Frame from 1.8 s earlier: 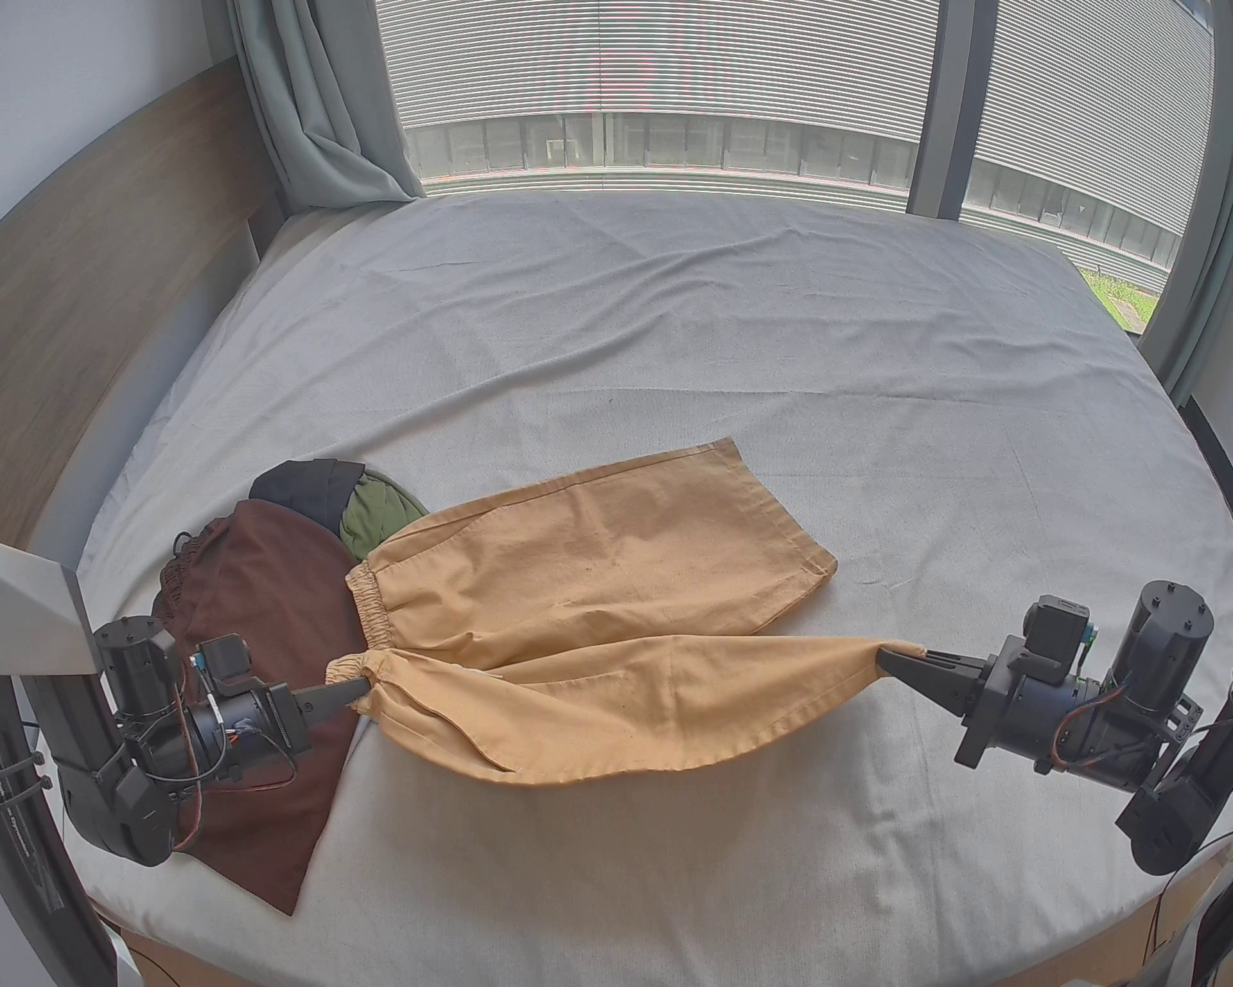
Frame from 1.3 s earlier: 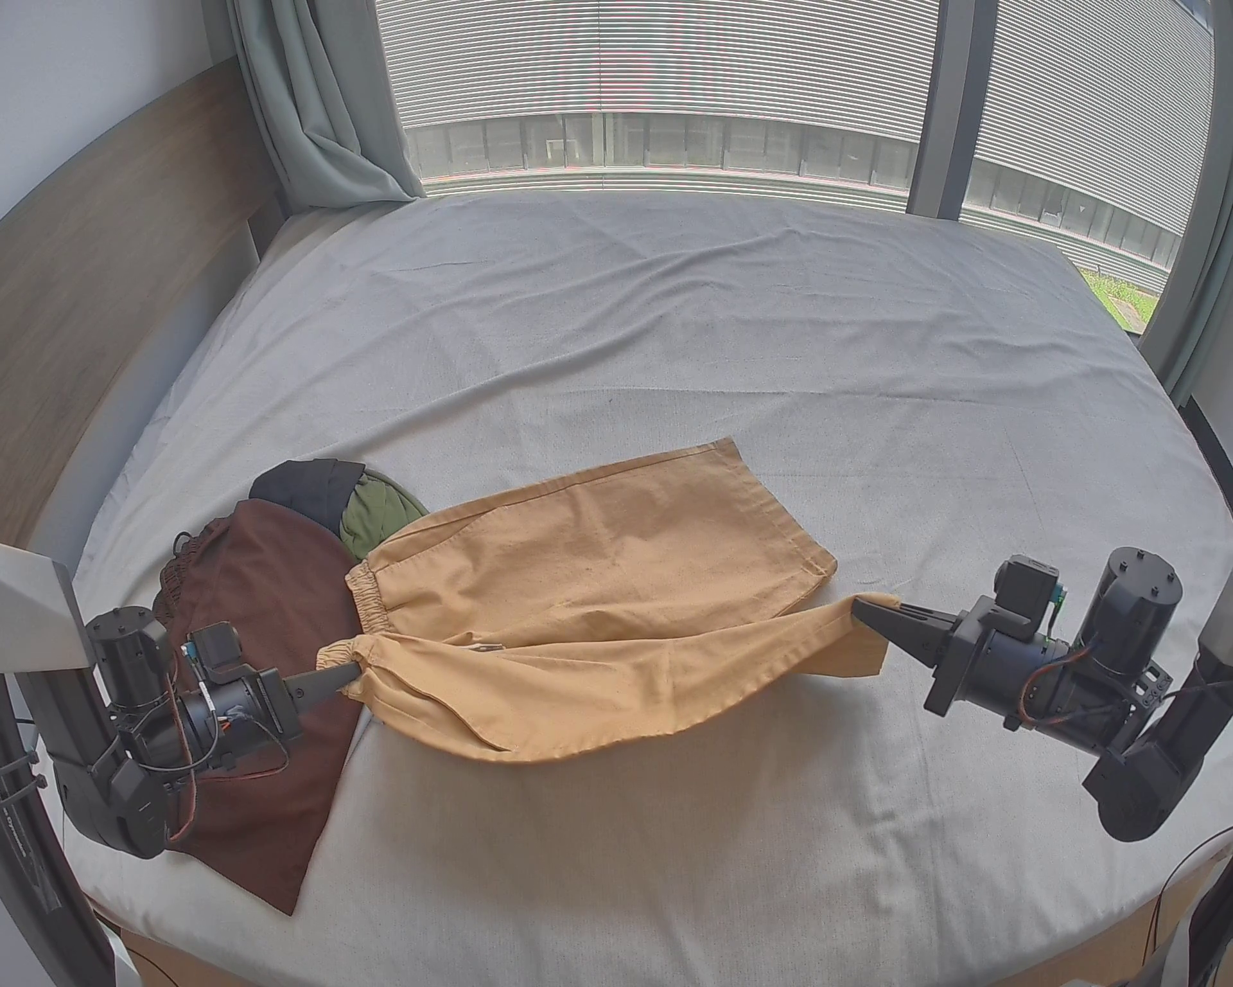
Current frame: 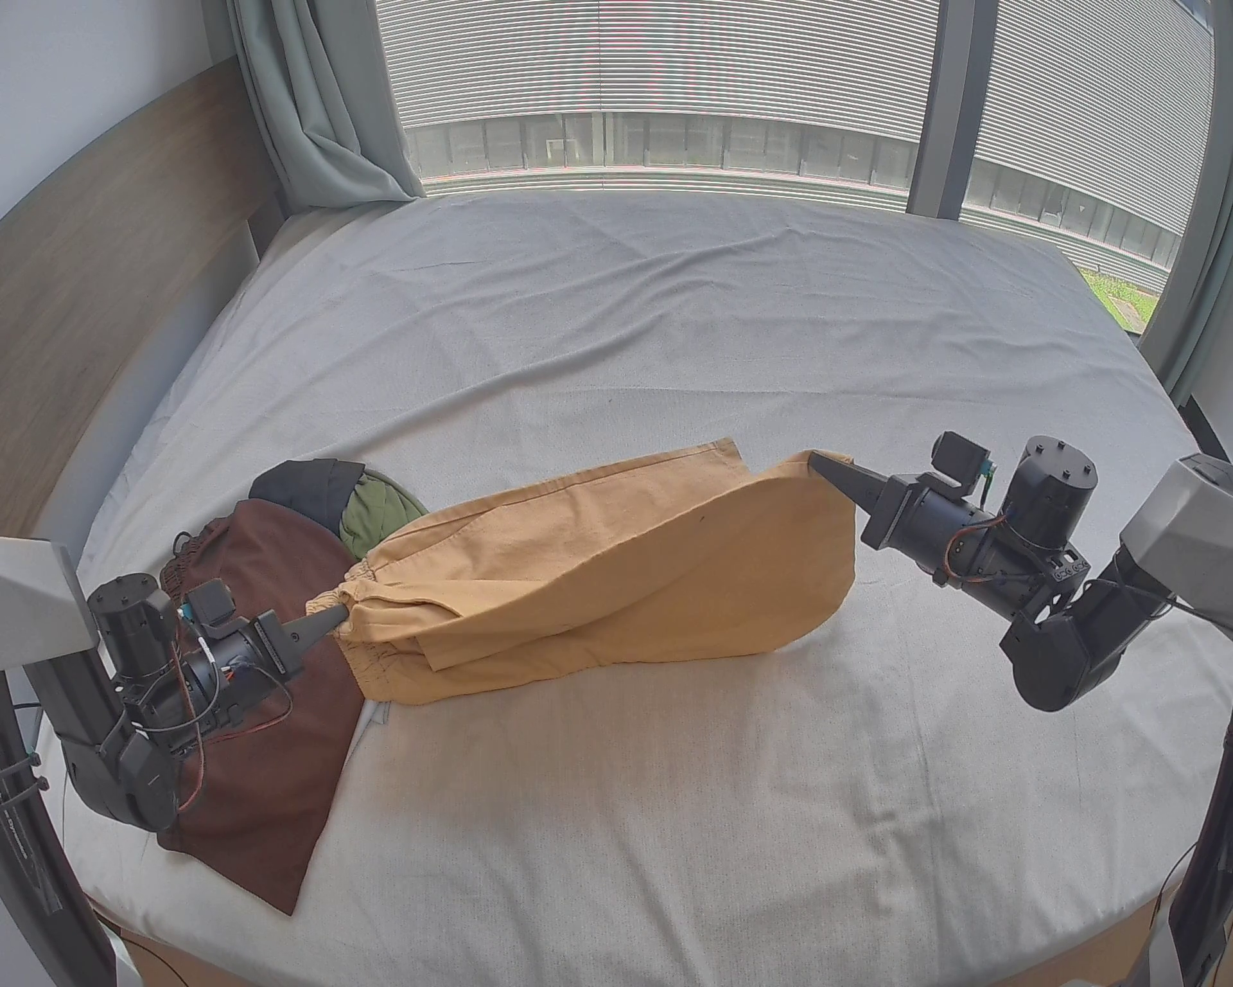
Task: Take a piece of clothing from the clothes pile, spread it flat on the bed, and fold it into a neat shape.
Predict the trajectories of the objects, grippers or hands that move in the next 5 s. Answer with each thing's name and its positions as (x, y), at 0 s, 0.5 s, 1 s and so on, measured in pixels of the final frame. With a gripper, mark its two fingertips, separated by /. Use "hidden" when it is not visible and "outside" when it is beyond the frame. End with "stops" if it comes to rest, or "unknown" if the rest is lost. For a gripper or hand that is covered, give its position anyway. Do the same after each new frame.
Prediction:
robot's left gripper: (341, 614)/(345, 612) (350, 588)/(354, 585) (360, 586)/(364, 583) (362, 581)/(365, 578) (360, 580)/(365, 575) (321, 572)/(359, 529) (324, 564)/(361, 522) (330, 569)/(380, 542) stops
robot's right gripper: (814, 454)/(817, 454) (802, 430)/(804, 430) (779, 418)/(782, 418) (763, 421)/(766, 422) (753, 428)/(758, 429) (731, 424)/(777, 434) (747, 488)/(797, 501) (760, 568)/(810, 584) (754, 603)/(806, 618) (733, 622)/(783, 640) (712, 622)/(761, 643)

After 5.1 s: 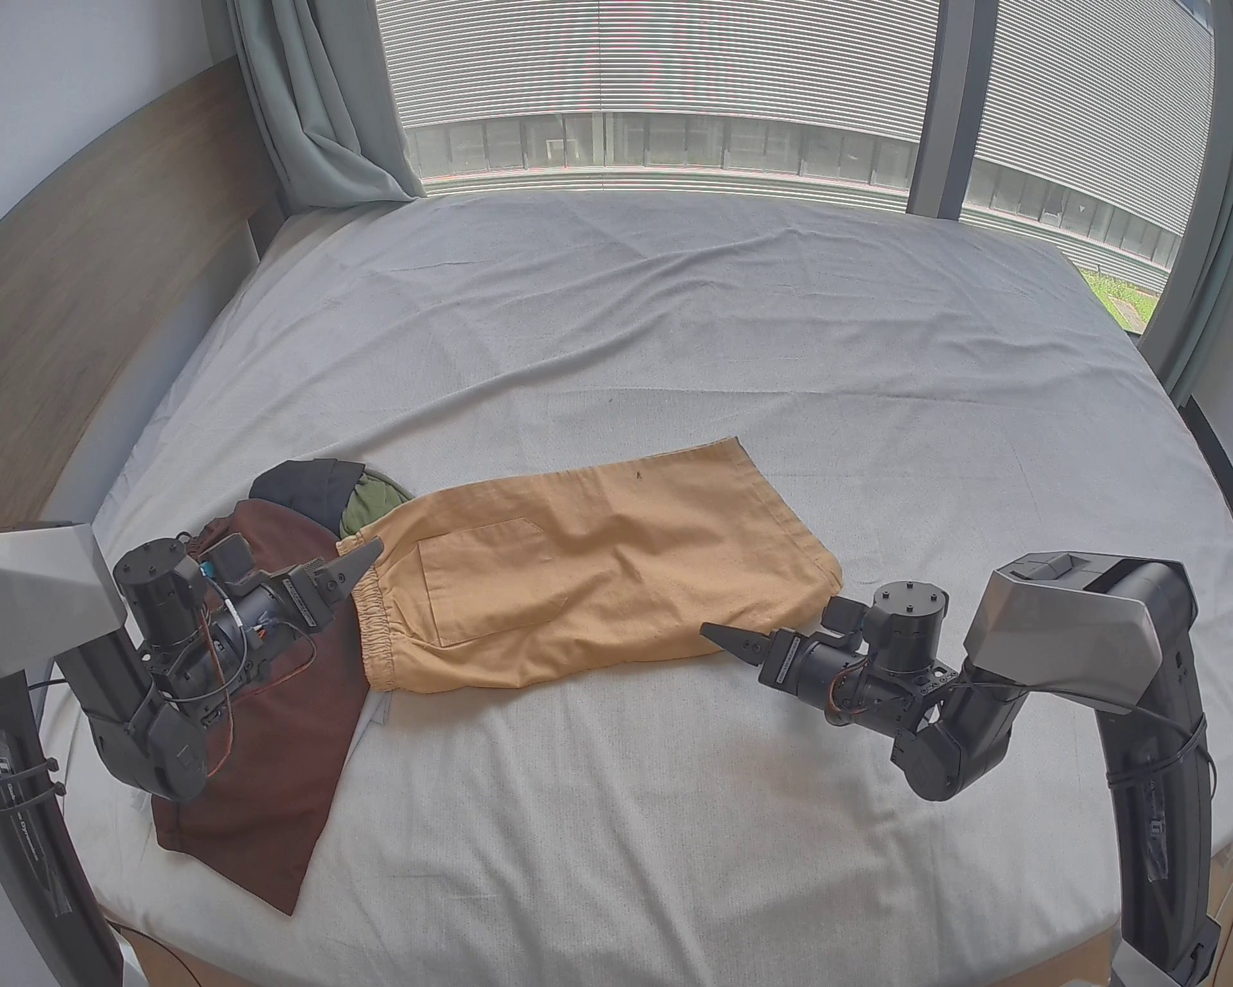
tan shorts: (591, 569) (591, 569) (591, 569) (591, 569) (605, 584) (630, 626) (648, 661) (653, 672) stops
robot's left gripper: (323, 565)/(379, 547) (323, 564)/(378, 546) (323, 563)/(378, 545) (323, 563)/(378, 545) (329, 568)/(383, 550) (345, 578)/(398, 559) (358, 593)/(411, 576) (374, 608)/(424, 600) (372, 607)/(422, 602) (373, 615)/(423, 614) (384, 644)/(433, 644)
robot's right gripper: (707, 624)/(756, 644) (688, 609)/(736, 634) (675, 596)/(723, 622) (695, 614)/(699, 616) (712, 632)/(714, 634) (741, 678)/(744, 680) (770, 733)/(773, 734) (744, 753)/(801, 763) (744, 806)/(800, 800) (769, 726)/(818, 718) (826, 645)/(867, 648)

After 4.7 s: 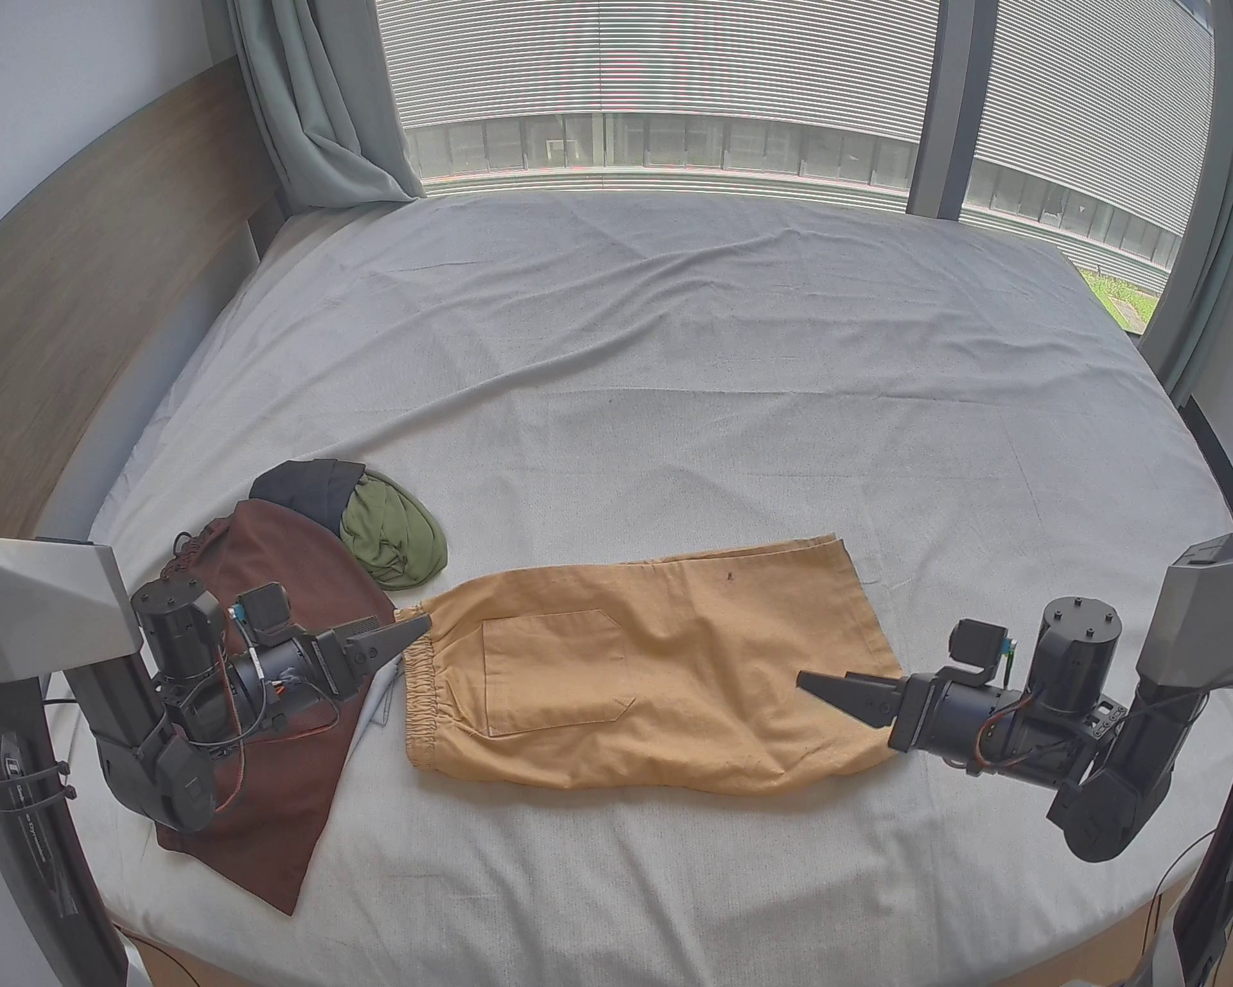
tan shorts: (653, 673) (653, 673) (653, 673) (653, 673) (653, 673) (653, 673) (652, 672) (646, 671) (622, 674) (598, 677) (580, 679)
robot's left gripper: (377, 623)/(427, 623) (391, 664)/(441, 664) (405, 693)/(454, 691) (414, 706)/(463, 703) (429, 699)/(476, 685) (436, 692)/(480, 674) (459, 679)/(466, 676) (455, 671)/(462, 669) (431, 663)/(437, 660) (392, 660)/(397, 657) (362, 654)/(366, 652)
robot's right gripper: (802, 674)/(848, 674) (827, 644)/(868, 647) (822, 656)/(865, 658) (813, 673)/(857, 674) (810, 679)/(856, 677) (806, 685)/(852, 684) (805, 687)/(851, 685) (805, 688)/(851, 686) (804, 692)/(851, 688) (798, 698)/(846, 693) (797, 701)/(845, 693)

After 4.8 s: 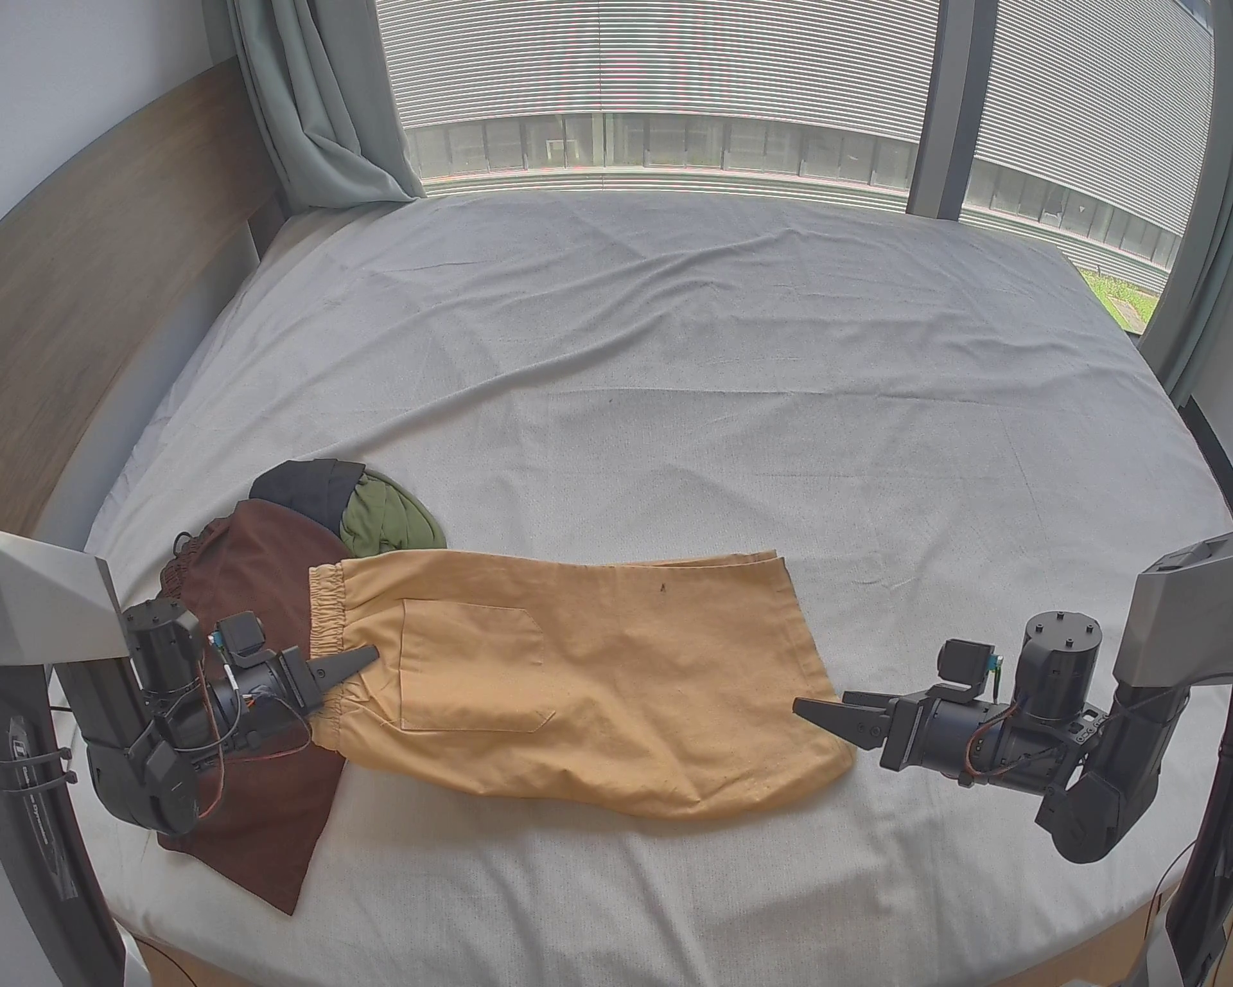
tan shorts: (584, 679) (574, 679) (596, 677) (616, 676) (636, 676) (654, 679) (671, 683) (688, 688) stops
robot's left gripper: (371, 656)/(375, 654) (363, 649)/(367, 647) (402, 615)/(406, 612) (455, 591)/(460, 588) (502, 592)/(507, 588) (552, 600)/(558, 596) (619, 614)/(624, 610) (666, 649)/(672, 645) (674, 647)/(682, 640) (643, 658)/(689, 633) (564, 646)/(610, 622)
robot's right gripper: (797, 700)/(846, 692) (791, 705)/(840, 696) (789, 706)/(838, 696) (789, 707)/(838, 697) (789, 707)/(838, 697) (789, 707)/(838, 697) (789, 704)/(838, 694) (791, 698)/(839, 689) (790, 698)/(838, 689) (788, 703)/(837, 693) (772, 713)/(822, 702)

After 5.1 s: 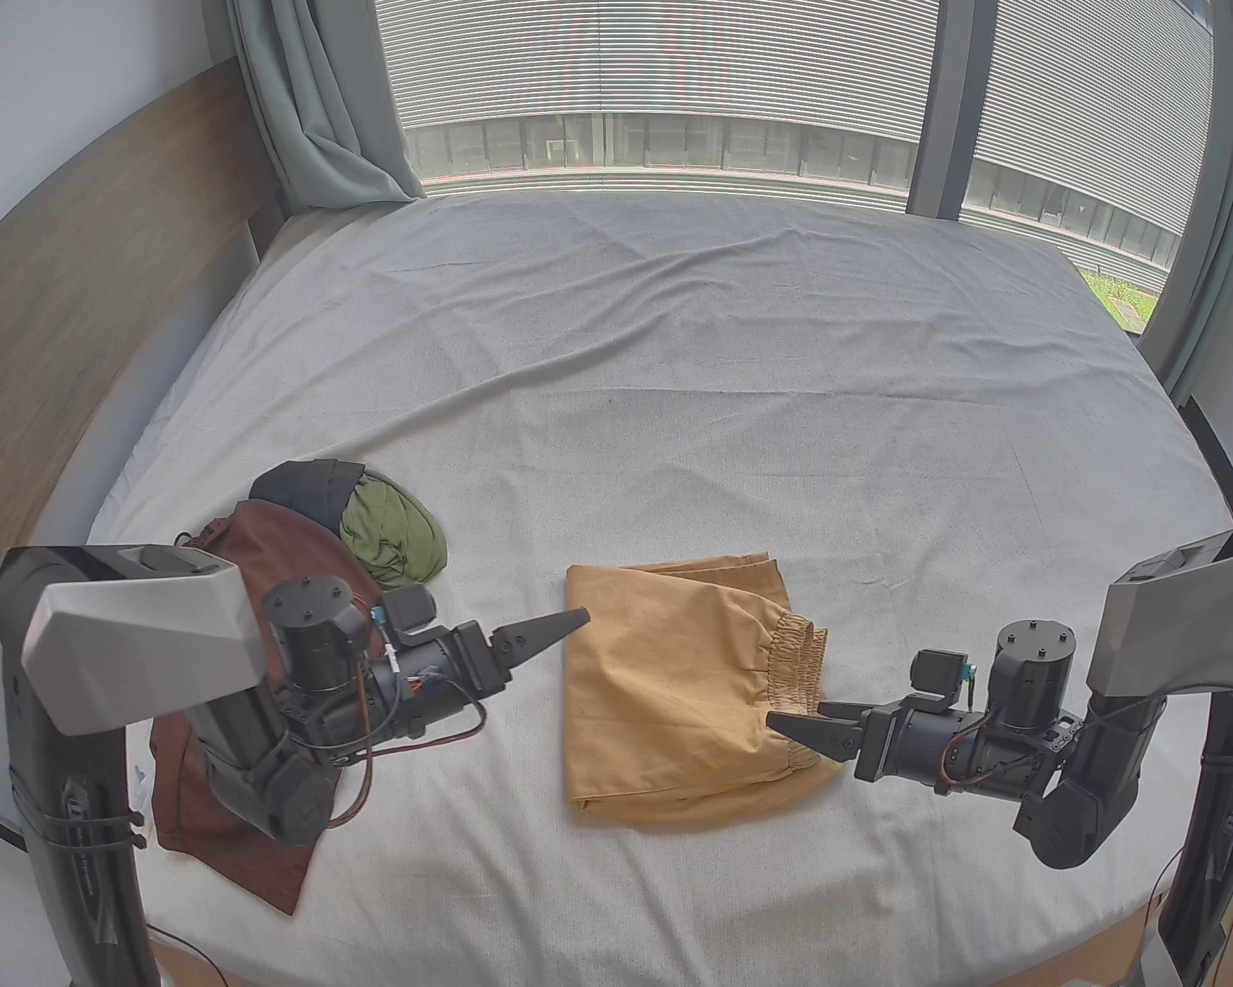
robot's left gripper: (539, 642)/(585, 619) (428, 620)/(468, 612) (388, 644)/(440, 728) (381, 665)/(431, 751) stops
robot's right gripper: (770, 714)/(820, 703) (767, 718)/(817, 707) (769, 719)/(819, 709) (778, 712)/(832, 710) (786, 715)/(840, 717) (763, 723)/(816, 732) (742, 723)/(794, 733) (741, 723)/(793, 734) (743, 722)/(795, 733) (762, 728)/(774, 731) (751, 686)/(763, 689)

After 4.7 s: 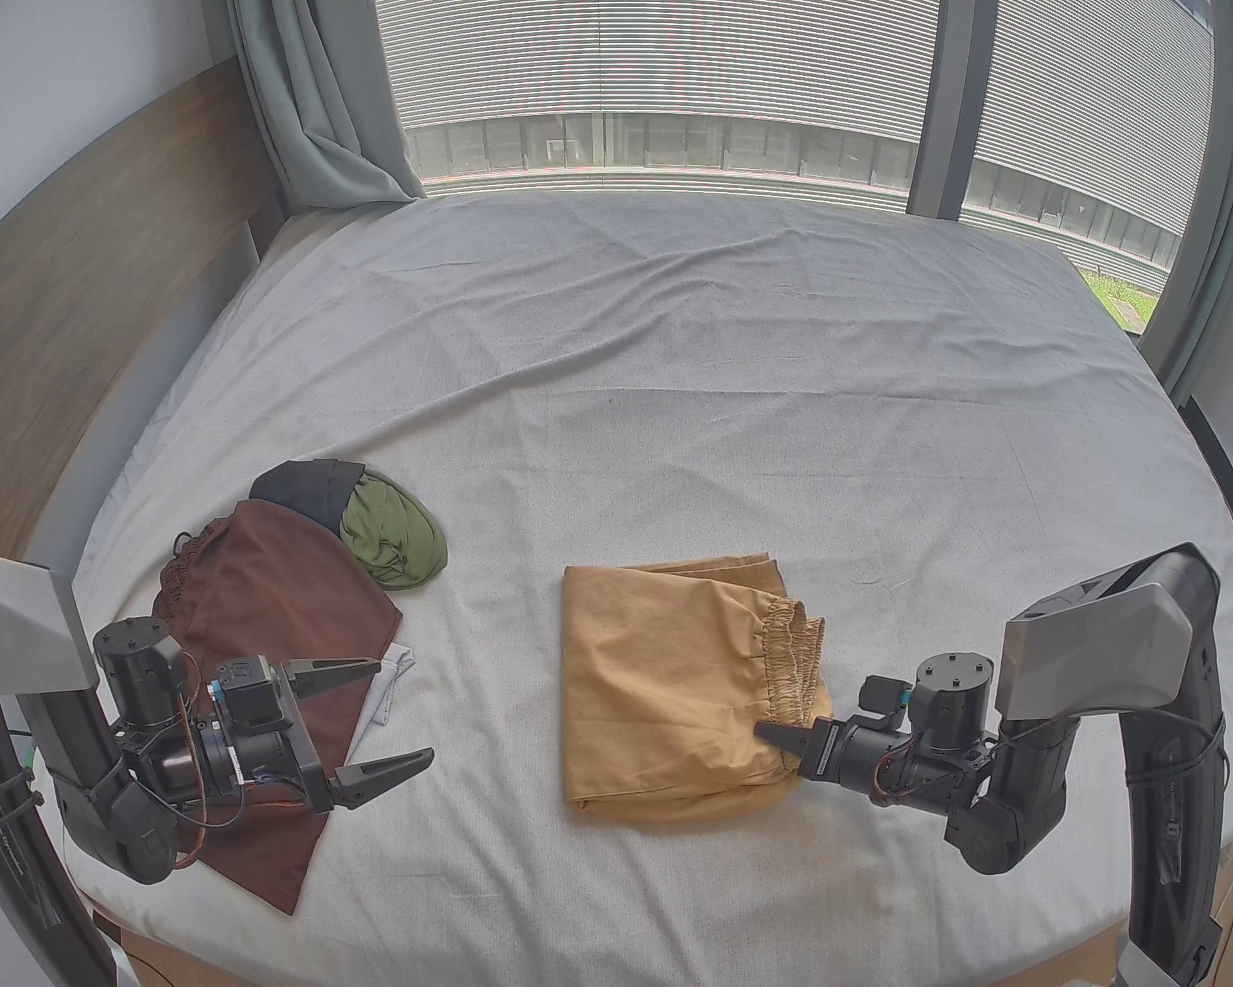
tan shorts: (690, 690) (687, 676) (684, 662) (692, 622) (695, 573) (694, 534) (681, 478) (678, 475) (675, 462) (668, 445) (669, 515)
robot's left gripper: (380, 669)/(430, 755) (381, 669)/(431, 755) (386, 674)/(435, 761) (386, 674)/(435, 762) (389, 677)/(437, 764) (390, 680)/(438, 766) (390, 681)/(438, 768) (393, 687)/(441, 774) (398, 691)/(445, 778) (405, 698)/(451, 786) (409, 704)/(455, 793)
robot's right gripper: (758, 723)/(770, 725) (740, 672)/(751, 674) (734, 632)/(743, 631) (740, 579)/(748, 579) (748, 505)/(754, 505) (745, 460)/(750, 461) (735, 400)/(739, 403) (726, 419)/(731, 421) (722, 398)/(726, 401) (710, 381)/(715, 385) (730, 487)/(735, 489)

